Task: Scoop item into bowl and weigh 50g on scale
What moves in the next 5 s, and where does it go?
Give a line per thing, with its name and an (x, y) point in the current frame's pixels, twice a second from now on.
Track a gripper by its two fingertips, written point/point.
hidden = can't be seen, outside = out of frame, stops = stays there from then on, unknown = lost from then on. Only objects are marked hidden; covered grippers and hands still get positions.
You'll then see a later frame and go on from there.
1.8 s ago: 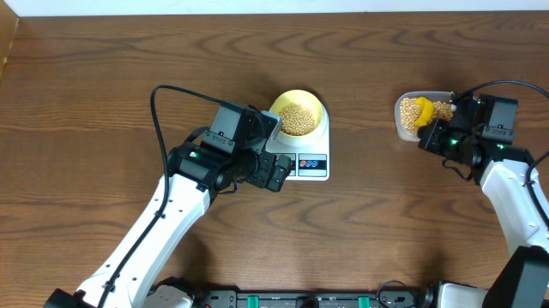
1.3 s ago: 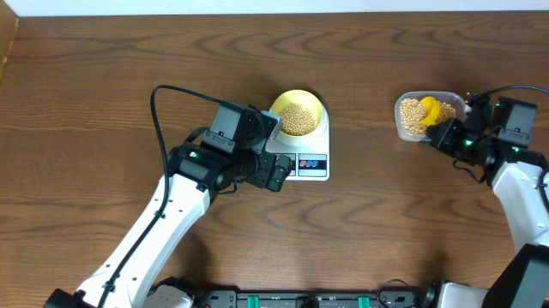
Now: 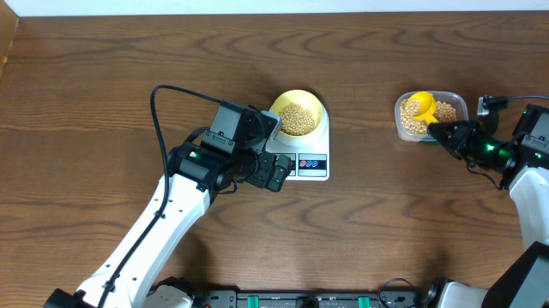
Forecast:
yellow measuring scoop: (424, 110) (415, 106) (393, 102) (357, 97) (344, 94) (333, 91) (326, 89) (318, 93) (314, 95) stops
robot's right gripper: (430, 126)/(430, 126) (424, 125)/(424, 125) (404, 121)/(404, 121) (369, 116)/(369, 116) (351, 112)/(351, 112) (347, 109)/(347, 109) (342, 108)/(342, 108) (331, 114)/(331, 114) (331, 115)/(331, 115) (328, 116)/(328, 116) (328, 112)/(328, 112)

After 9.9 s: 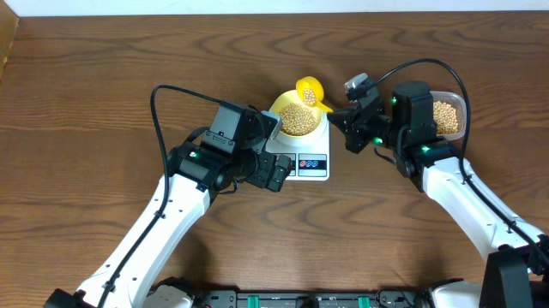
yellow measuring scoop: (313, 94) (311, 95) (312, 91) (312, 92) (312, 90) (315, 86) (319, 84) (317, 86) (315, 89) (314, 90) (312, 91)

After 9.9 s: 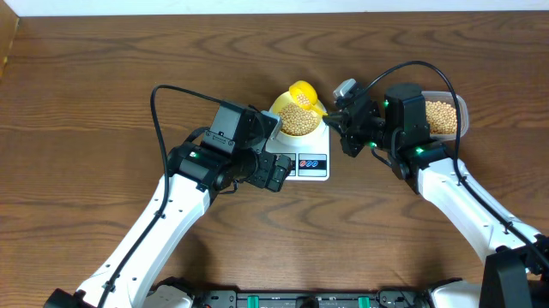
yellow measuring scoop: (307, 98) (306, 88) (320, 78) (334, 68) (347, 58) (412, 76) (427, 91) (430, 105) (433, 119) stops
robot's right gripper: (325, 117)/(325, 117) (323, 109)/(323, 109) (326, 114)/(326, 114) (331, 107)/(331, 107) (360, 82)/(360, 82) (415, 92)/(415, 92) (445, 126)/(445, 126) (448, 128)/(448, 128) (436, 118)/(453, 151) (456, 121)/(481, 152) (490, 104)/(537, 126)

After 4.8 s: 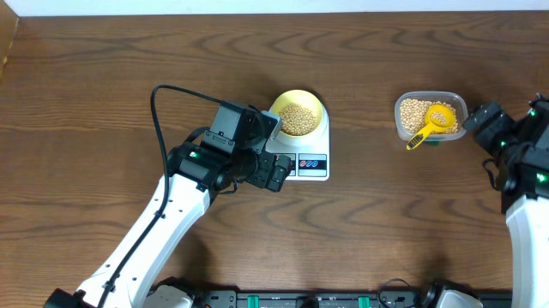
robot's right gripper: (477, 107)/(511, 136) (494, 131)/(547, 154) (462, 175)/(508, 199) (462, 177)/(507, 201) (459, 182)/(503, 207) (445, 171)/(492, 186) (428, 172)/(479, 174) (417, 172)/(467, 171) stops

